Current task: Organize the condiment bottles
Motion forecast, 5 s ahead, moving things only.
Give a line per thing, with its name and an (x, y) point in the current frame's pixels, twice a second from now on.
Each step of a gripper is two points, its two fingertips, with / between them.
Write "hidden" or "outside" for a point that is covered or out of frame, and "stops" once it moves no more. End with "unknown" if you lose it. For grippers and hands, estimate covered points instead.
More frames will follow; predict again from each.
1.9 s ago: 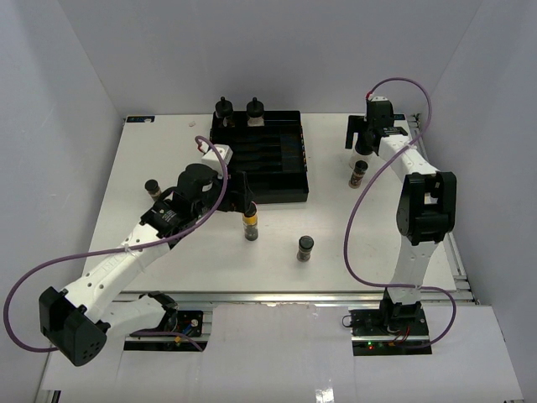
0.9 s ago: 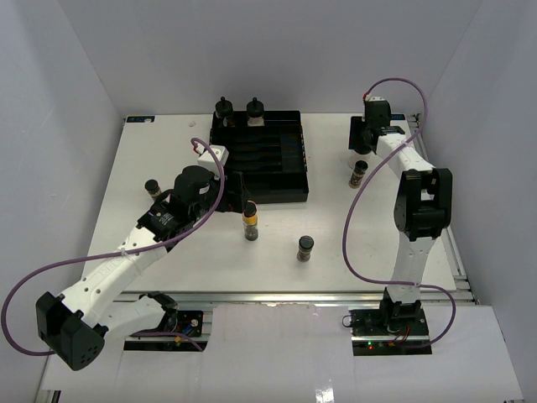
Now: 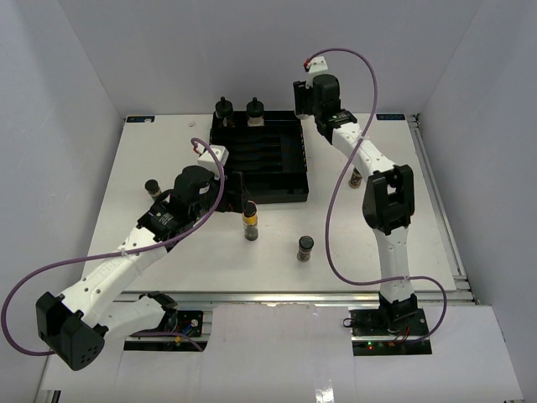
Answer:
white shaker jar with black lid: (304, 106) (287, 112) (283, 113) stops
robot's left gripper: (222, 189)/(249, 194) (223, 189)/(249, 194) (223, 189)/(249, 194) (223, 189)/(250, 194) (223, 189)/(249, 195) (221, 194)/(247, 200) (218, 206)/(244, 211) (218, 202)/(244, 205) (188, 195)/(218, 191) (168, 199)/(198, 192) (169, 201)/(198, 194)
robot's right gripper: (299, 99)/(317, 95) (284, 105)/(301, 101) (280, 110)/(296, 106) (273, 107)/(294, 101) (274, 109)/(297, 103) (298, 84)/(329, 78) (303, 180)/(328, 171) (292, 201)/(314, 187) (244, 216)/(263, 196) (234, 218)/(254, 198) (244, 216)/(254, 207)

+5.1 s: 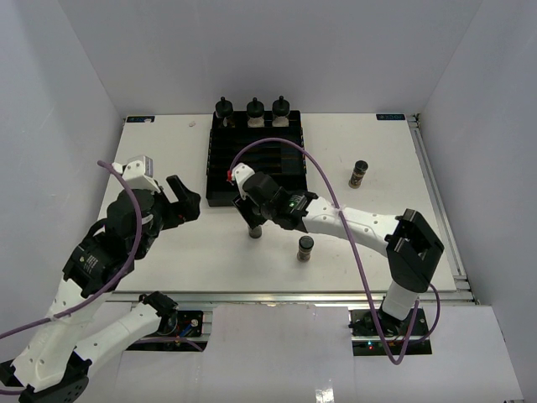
tall bottle with gold band: (253, 219) (277, 155) (294, 126) (293, 132) stops
robot's left gripper: (169, 202)/(199, 195) (190, 203)/(219, 201) (202, 210)/(230, 212) (205, 208)/(233, 211) (204, 208)/(231, 211) (203, 208)/(231, 210) (199, 193)/(228, 192) (152, 181)/(176, 167) (143, 186)/(162, 172) (146, 195)/(163, 183) (146, 195)/(162, 185)
robot's right gripper: (245, 215)/(255, 206) (260, 140)/(273, 133) (289, 118)/(301, 114) (289, 126)/(300, 123) (287, 130)/(298, 127) (282, 131)/(303, 126) (286, 128)/(309, 122) (305, 167)/(330, 159) (304, 189)/(326, 178) (305, 186)/(328, 174) (306, 186)/(328, 174)

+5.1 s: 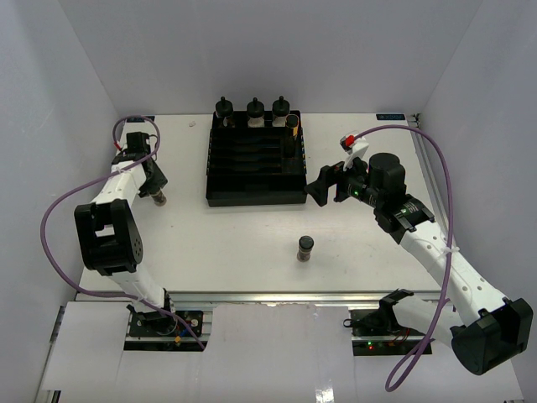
small black-capped spice jar: (155, 193) (160, 190) (190, 185) (224, 179) (223, 185) stops
small black-capped spice jar: (305, 249) (305, 249) (305, 249) (305, 249) (305, 249) (305, 249) (305, 249) (304, 246) (283, 215) (263, 183) (262, 182)
robot's left gripper: (149, 194)/(160, 187) (151, 192)/(163, 187) (201, 162)/(215, 160) (217, 181)/(230, 181) (217, 184)/(230, 184) (209, 185)/(234, 187) (208, 172)/(236, 172) (194, 171)/(223, 169) (187, 169)/(217, 167) (194, 182)/(222, 182) (189, 182)/(218, 182)
robot's right gripper: (306, 186)/(329, 174) (306, 185)/(329, 173) (306, 188)/(329, 177) (307, 189)/(330, 178) (307, 190)/(330, 180) (298, 210)/(320, 197) (293, 237)/(314, 222) (297, 247)/(312, 236) (294, 233)/(305, 226) (255, 177)/(267, 169) (254, 179)/(265, 172)

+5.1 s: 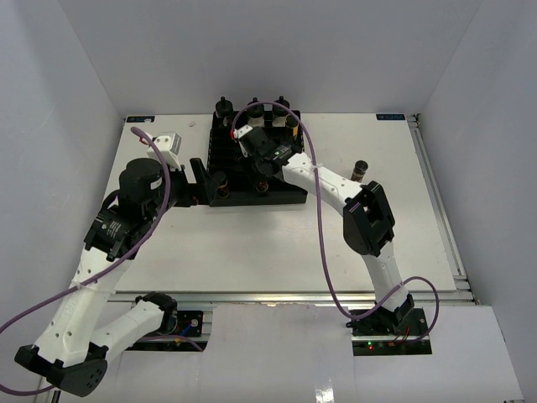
small black-capped spice jar: (358, 175) (358, 175) hidden hidden (358, 175) (358, 175) (359, 175) (346, 176) (304, 176) (289, 181) (291, 183)
robot's left gripper: (189, 182)/(218, 182) (189, 183)/(217, 184) (189, 183)/(218, 183) (191, 184)/(219, 184) (194, 184)/(222, 185) (198, 185)/(225, 186) (200, 186)/(227, 187) (198, 188)/(225, 188) stops
robot's right gripper: (254, 179)/(264, 172) (251, 182)/(266, 172) (254, 177)/(273, 165) (328, 147)/(354, 142) (354, 165)/(379, 165) (349, 173)/(372, 173) (353, 168)/(367, 168) (347, 159)/(360, 158) (290, 161)/(302, 157) (283, 176)/(294, 172) (280, 185)/(299, 178)

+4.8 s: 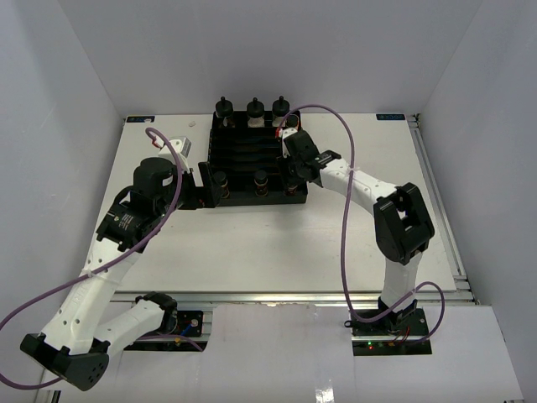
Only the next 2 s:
robot's left gripper: (195, 189)/(223, 189) (196, 187)/(224, 187) (198, 182)/(225, 182) stops
robot's right gripper: (284, 181)/(295, 177) (278, 184)/(302, 174) (283, 157)/(310, 148) (311, 187)/(339, 179) (325, 182)/(355, 176)

